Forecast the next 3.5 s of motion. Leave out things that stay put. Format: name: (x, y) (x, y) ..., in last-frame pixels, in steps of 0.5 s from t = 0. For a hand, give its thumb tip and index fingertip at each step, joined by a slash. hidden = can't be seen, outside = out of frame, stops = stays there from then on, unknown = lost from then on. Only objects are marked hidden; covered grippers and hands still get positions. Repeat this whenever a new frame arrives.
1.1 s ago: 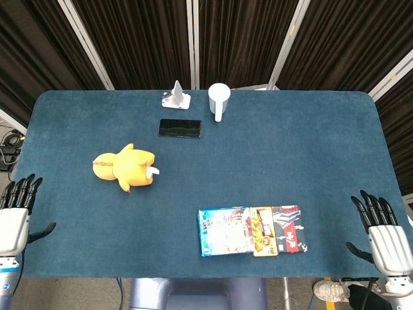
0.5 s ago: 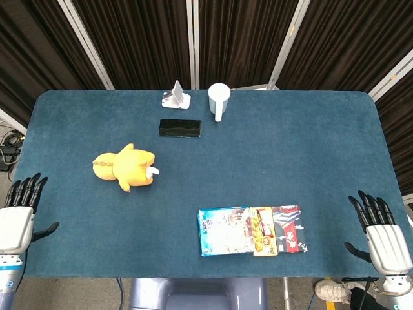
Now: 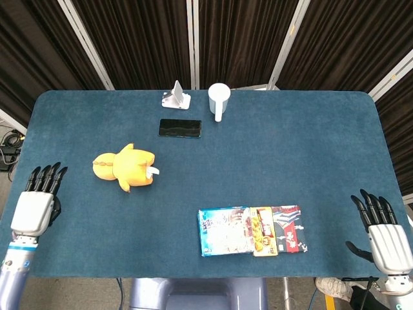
yellow plush toy: (126, 167) (126, 167) (126, 167) (127, 167) (132, 168) (125, 167) (111, 161) (123, 162)
left hand: (56, 198)/(66, 167) (85, 182)/(97, 154) (107, 178)/(120, 151) (120, 179)/(133, 154) (136, 183)/(150, 159) (127, 182)/(140, 158) (106, 178)/(115, 153) (110, 176)/(122, 148)
right hand: (347, 242)/(352, 196) (348, 241)/(354, 195) (350, 240)/(357, 193) (352, 239)/(359, 192) (353, 238)/(361, 191) (352, 238)/(361, 192) (350, 239)/(357, 192) (350, 240)/(357, 193)

